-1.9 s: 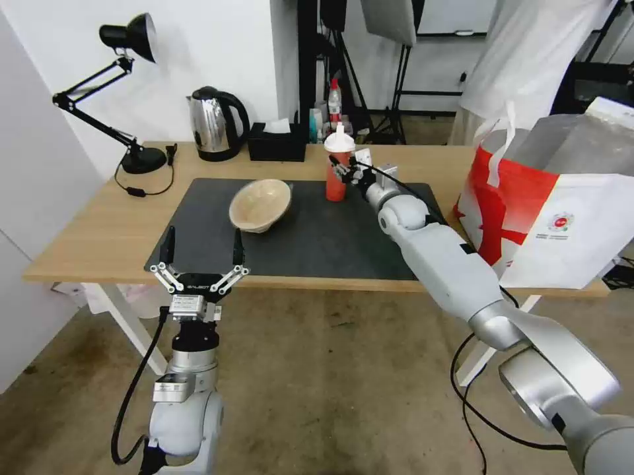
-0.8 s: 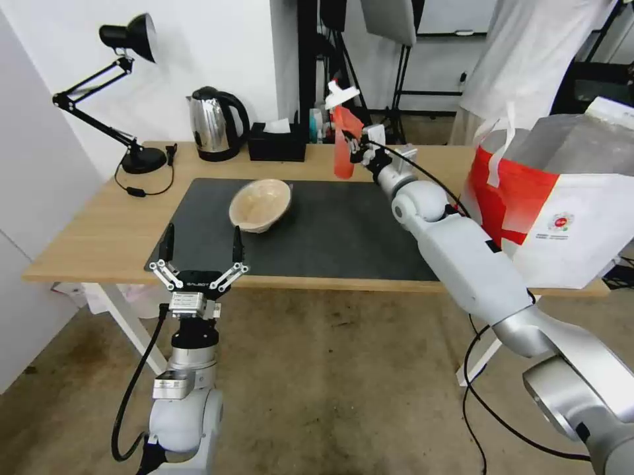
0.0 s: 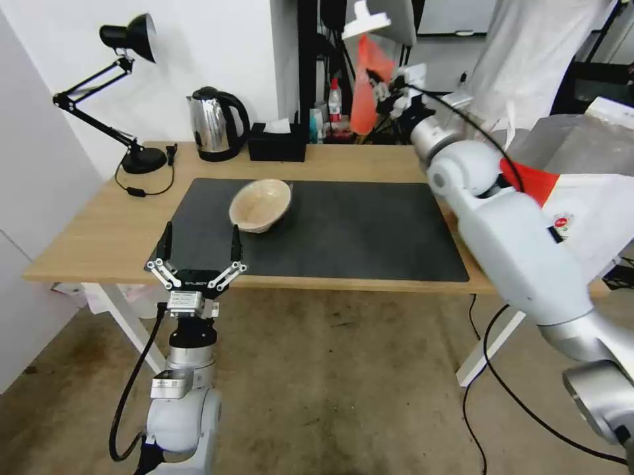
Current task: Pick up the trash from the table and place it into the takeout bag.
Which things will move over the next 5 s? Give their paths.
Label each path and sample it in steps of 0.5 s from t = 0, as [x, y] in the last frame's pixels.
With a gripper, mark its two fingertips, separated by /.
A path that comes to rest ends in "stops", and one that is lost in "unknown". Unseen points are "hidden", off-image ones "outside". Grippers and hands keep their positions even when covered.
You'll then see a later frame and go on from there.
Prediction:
red cup with white lid: [369, 75] [424, 63] [479, 51] [543, 32] [586, 32] [589, 74] [577, 102] [576, 109] [574, 115] [573, 121] hidden
robot's left gripper: [172, 224]/[235, 227] [175, 225]/[238, 229] [181, 224]/[244, 228] [186, 222]/[248, 228] [186, 223]/[249, 228] [187, 223]/[249, 228] [186, 225]/[248, 230] [184, 225]/[247, 230] [181, 225]/[245, 229] stops
robot's right gripper: [373, 67]/[372, 67] [436, 47]/[435, 48] [486, 31]/[485, 32] [562, 2]/[561, 2] outside [598, 62]/[597, 62] [586, 93]/[585, 93] [586, 105]/[584, 105] [583, 108]/[582, 109] [578, 109]/[573, 110] [586, 117]/[550, 122]

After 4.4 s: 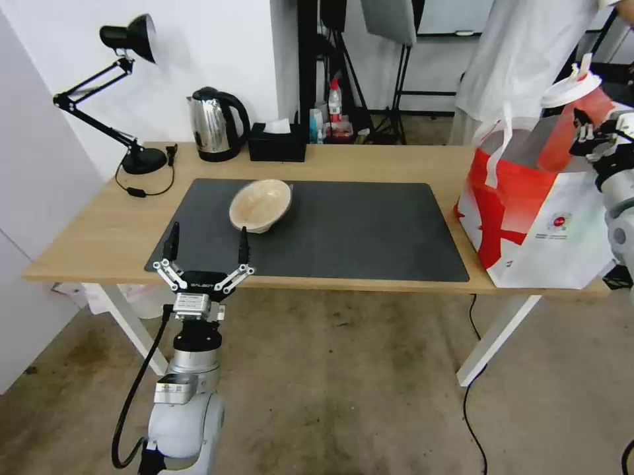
robot's left gripper: [179, 224]/[243, 229] [177, 223]/[242, 227] [178, 220]/[243, 224] [180, 220]/[244, 225] [178, 221]/[243, 226] [173, 218]/[240, 223] [172, 216]/[239, 221] [170, 216]/[237, 220] [170, 217]/[236, 220] [174, 218]/[239, 221] [176, 211]/[242, 218]
robot's right gripper: [580, 108]/[579, 109] [588, 110]/[558, 114] [591, 129]/[533, 141] [597, 124]/[537, 136] [612, 101]/[547, 116] outside/[572, 53] outside/[550, 63] [535, 163]/[461, 171] [477, 210]/[409, 218] [478, 210]/[410, 217] [489, 207]/[418, 214]

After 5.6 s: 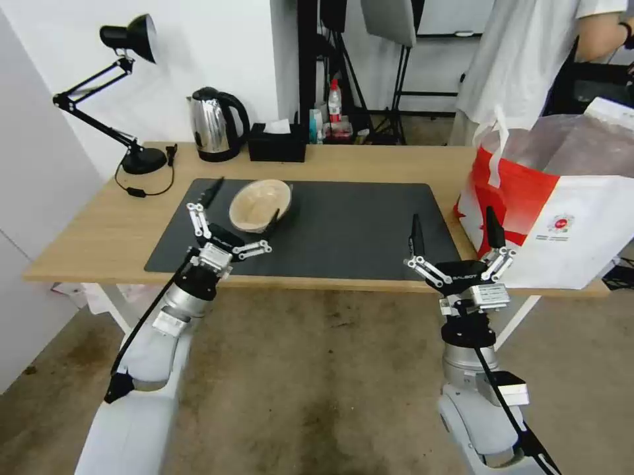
robot's left gripper: [228, 182]/[279, 213] [262, 199]/[296, 236] [265, 205]/[295, 240] [261, 207]/[290, 239] [258, 205]/[287, 236] [252, 209]/[280, 239] [250, 212]/[277, 241] [244, 212]/[271, 240] [237, 210]/[265, 238] [234, 209]/[262, 236] [230, 206]/[259, 234]

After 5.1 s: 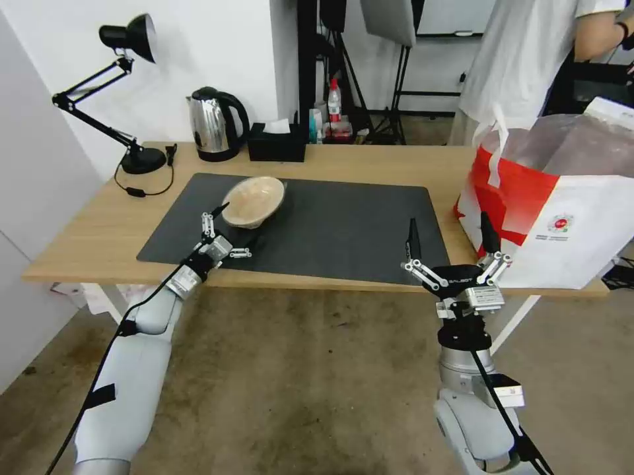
beige disposable bowl: [254, 202] [254, 202] [255, 202] [256, 201] [250, 197] [244, 195] [247, 185] [270, 157] [312, 127] [368, 101] [423, 75]
robot's left gripper: [230, 205]/[259, 233] [229, 200]/[259, 227] [236, 198]/[264, 225] [243, 200]/[261, 218] [252, 206]/[257, 211] [252, 210]/[252, 211] [257, 203]/[257, 203] [280, 170]/[280, 171] [327, 137]/[327, 137] [380, 102]/[380, 102] [425, 90]/[425, 91]
robot's right gripper: [480, 214]/[412, 220] [482, 214]/[414, 221] [487, 213]/[418, 219] [489, 213]/[421, 218] [491, 213]/[423, 217] [491, 212]/[422, 217] [497, 210]/[426, 215] [515, 210]/[441, 214] [528, 212]/[453, 215] [531, 218]/[455, 222] [533, 217]/[455, 220]

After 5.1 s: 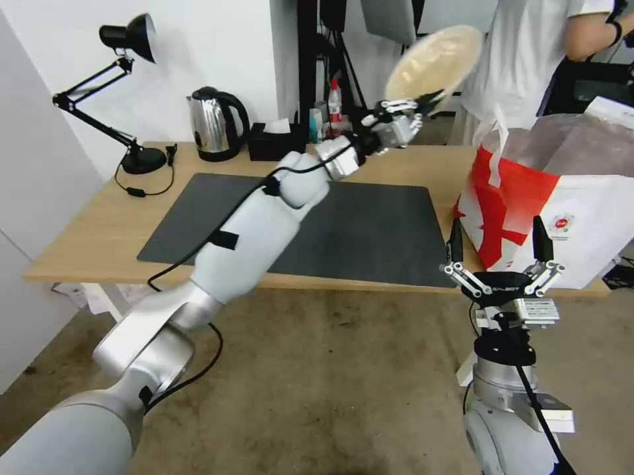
beige disposable bowl: [434, 69] [485, 64] [528, 69] [527, 83] [526, 95] [523, 105] [519, 121] hidden hidden hidden hidden
robot's left gripper: [440, 93]/[440, 94] [491, 92]/[491, 93] [534, 100]/[534, 100] [534, 114]/[534, 115] [530, 122]/[530, 123] [527, 132]/[527, 132] [519, 144]/[519, 145] [524, 130]/[519, 154] [529, 111]/[517, 165] [534, 60]/[536, 123] outside/[500, 24]
robot's right gripper: [534, 217]/[456, 220] [534, 219]/[455, 221] [544, 213]/[462, 214] [546, 211]/[465, 211] [545, 211]/[464, 210] [524, 214]/[447, 214] [519, 216]/[442, 218] [520, 214]/[443, 216] [516, 213]/[440, 215] [529, 208]/[450, 210] [528, 207]/[451, 210]

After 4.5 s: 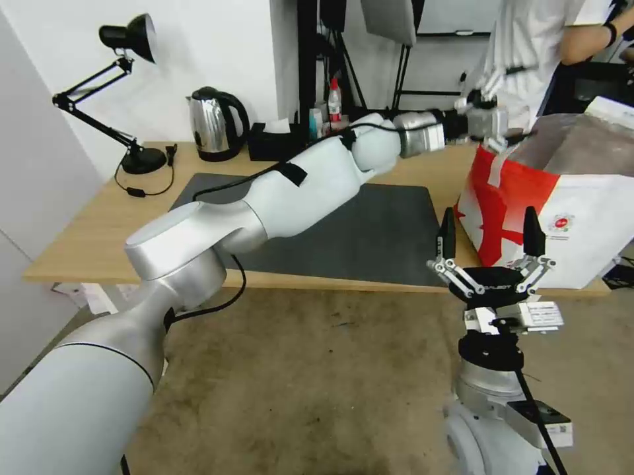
robot's left gripper: [534, 60]/[536, 123] outside/[500, 24] outside/[405, 4] [259, 36]/[319, 52] [154, 119]/[223, 129] [145, 176]/[215, 181] [151, 197]/[220, 201] [156, 202]/[225, 207] [158, 205]/[228, 210] [162, 209]/[232, 215] [162, 210]/[232, 215]
robot's right gripper: [529, 208]/[450, 210] [528, 207]/[451, 210] [520, 207]/[444, 212] [512, 202]/[438, 210] [498, 204]/[428, 214] [501, 206]/[431, 216] [502, 207]/[432, 216] [502, 208]/[433, 217] [503, 209]/[433, 218] [504, 214]/[434, 223] [504, 214]/[434, 223]

